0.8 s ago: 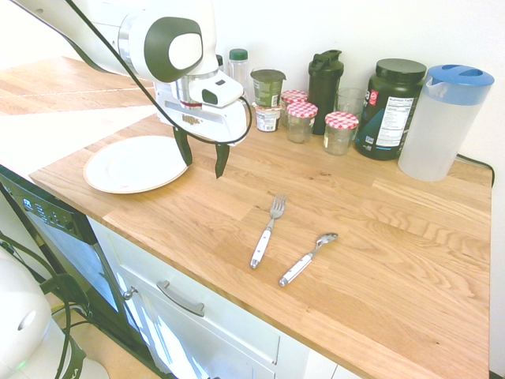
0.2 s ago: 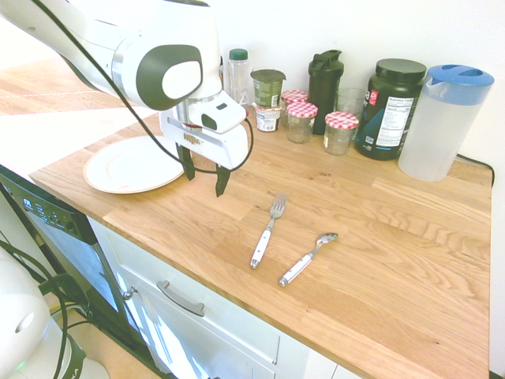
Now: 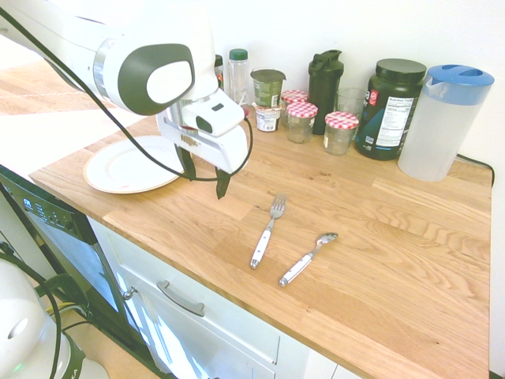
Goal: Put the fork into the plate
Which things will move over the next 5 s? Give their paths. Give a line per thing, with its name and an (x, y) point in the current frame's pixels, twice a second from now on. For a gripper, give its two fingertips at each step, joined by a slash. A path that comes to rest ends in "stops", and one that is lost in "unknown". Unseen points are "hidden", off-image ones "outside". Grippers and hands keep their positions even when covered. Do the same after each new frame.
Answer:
white-handled fork: (267, 231) (267, 231) (267, 231) (267, 231) (267, 231) (269, 231) (259, 217) (238, 190) (212, 162) (185, 142) (171, 144)
gripper: (222, 193)/(195, 177) (255, 206)/(224, 185) (277, 242)/(241, 221) (281, 249)/(245, 230) (275, 248)/(245, 233) (266, 245)/(255, 239) (263, 240)/(259, 238) (254, 211)/(249, 209) (204, 169)/(200, 168) (175, 149)/(172, 149) (158, 152)/(155, 152)

